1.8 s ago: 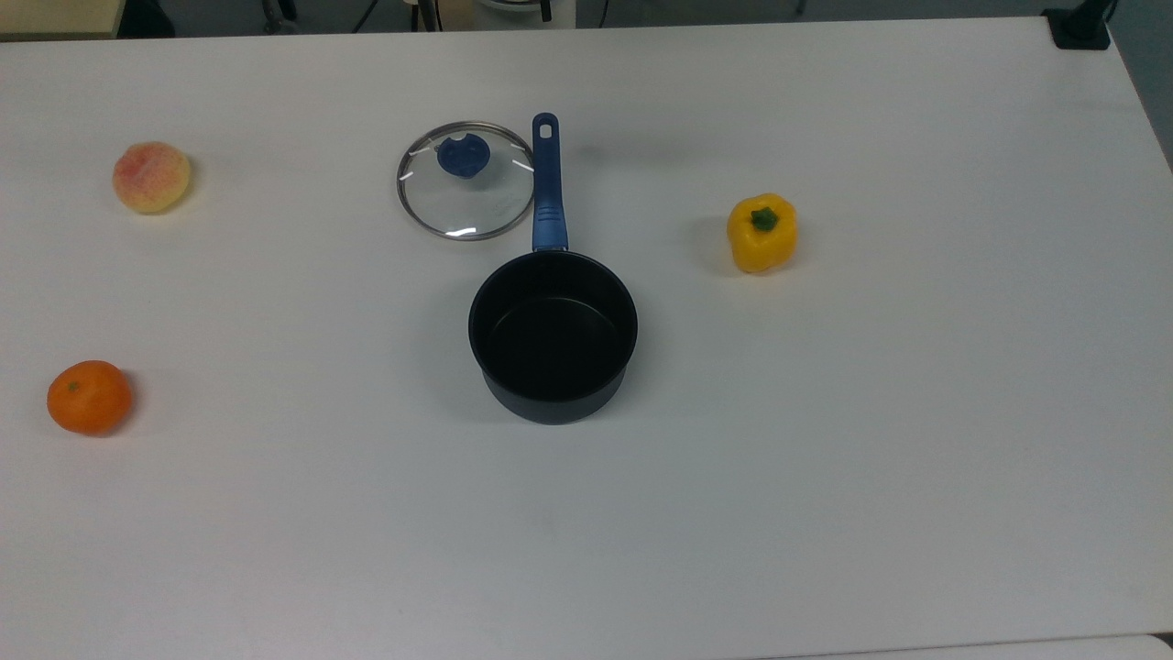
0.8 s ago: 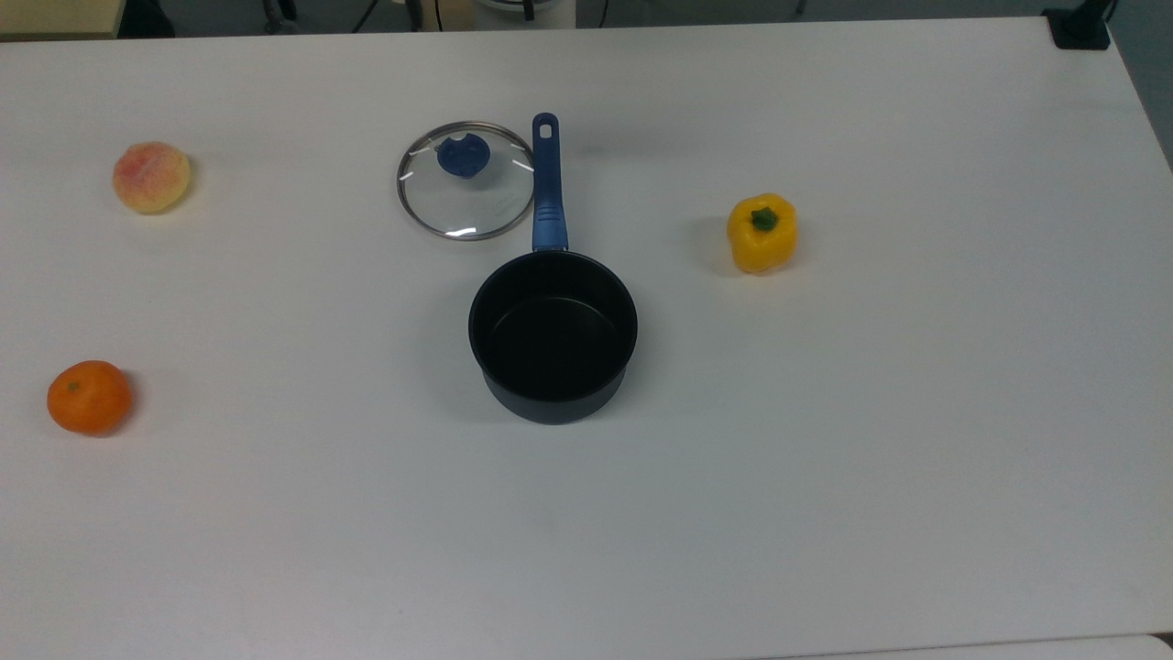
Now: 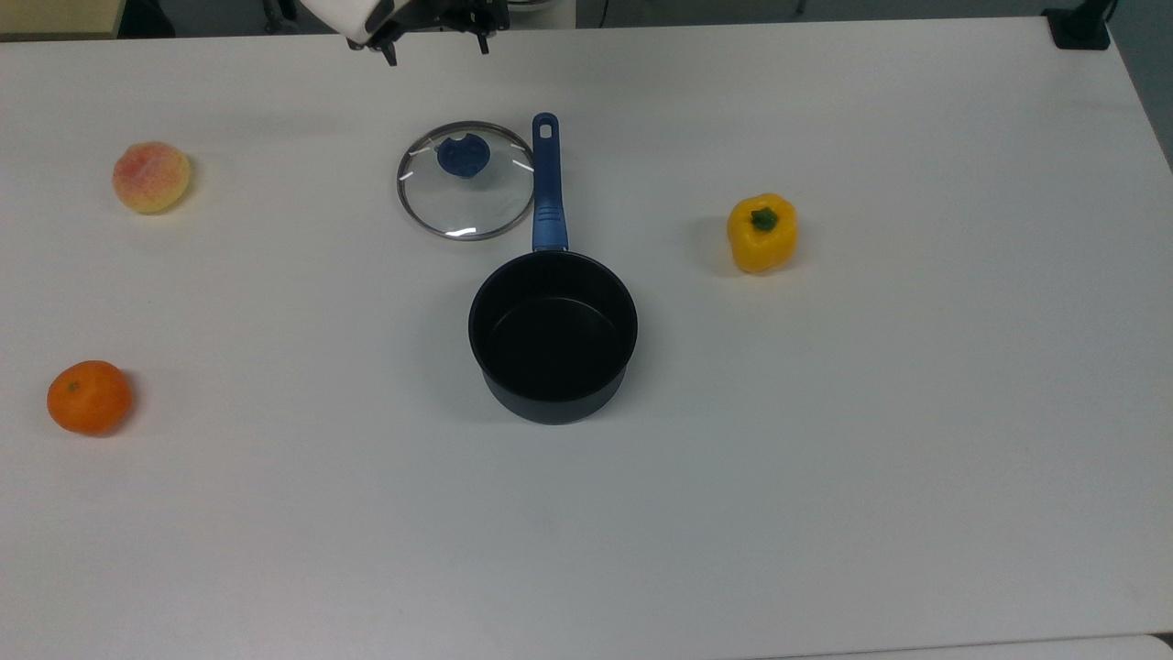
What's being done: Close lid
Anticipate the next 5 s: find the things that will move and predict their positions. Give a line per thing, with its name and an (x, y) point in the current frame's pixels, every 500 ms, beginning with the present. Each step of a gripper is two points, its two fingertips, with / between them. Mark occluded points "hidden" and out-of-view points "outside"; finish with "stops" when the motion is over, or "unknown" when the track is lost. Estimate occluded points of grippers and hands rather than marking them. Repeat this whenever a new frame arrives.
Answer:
glass lid with blue knob: (467, 180) (467, 180) (467, 180) (467, 180) (466, 180) (464, 178) (446, 159) (427, 133) (446, 148) (496, 231) (524, 292)
black two-finger robot gripper: (392, 66)/(486, 53) (406, 106)/(491, 94) (412, 148)/(494, 136) (418, 167)/(497, 154) (430, 173)/(498, 161) (434, 174)/(492, 163) (413, 155)/(473, 144) (390, 126)/(456, 117) (406, 134)/(478, 131) (458, 212)/(531, 217) (487, 269)/(560, 273)

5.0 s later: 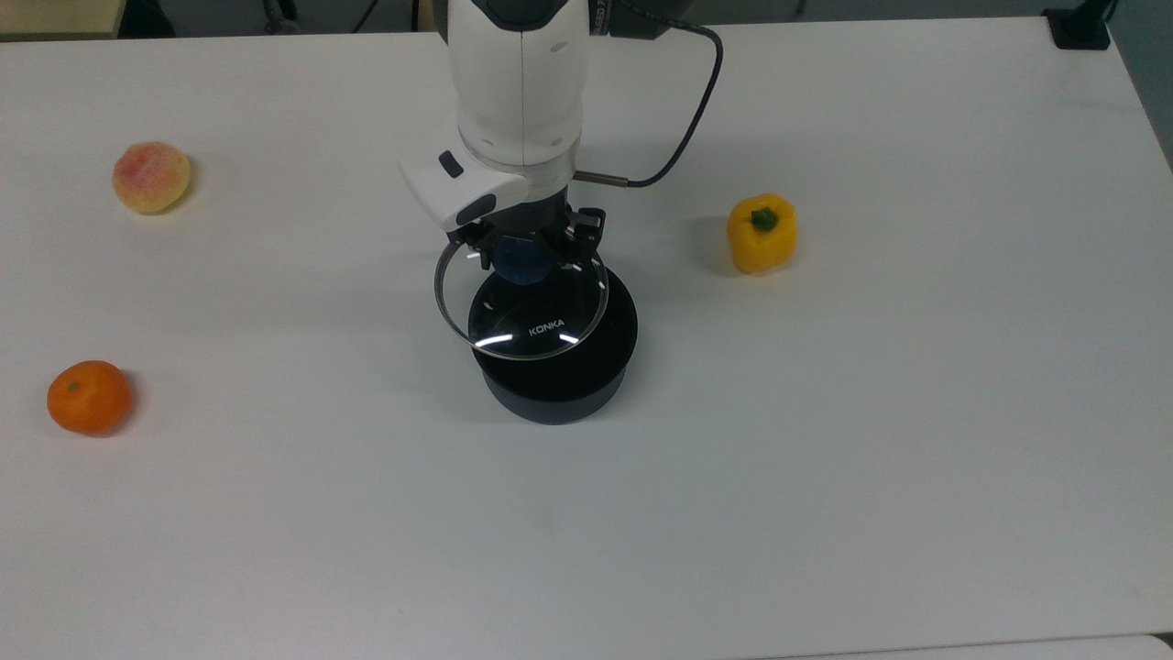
glass lid with blue knob: (522, 290) (537, 311) (543, 321) (548, 325) (550, 325) (553, 325) stops
black two-finger robot gripper: (486, 268)/(559, 271) (500, 285)/(573, 290) (506, 295)/(579, 300) (512, 300)/(584, 305) (513, 301)/(585, 306) (515, 301)/(587, 306) (512, 301)/(598, 309) (500, 245)/(601, 258) (479, 111)/(587, 130) outside (447, 26)/(563, 15)

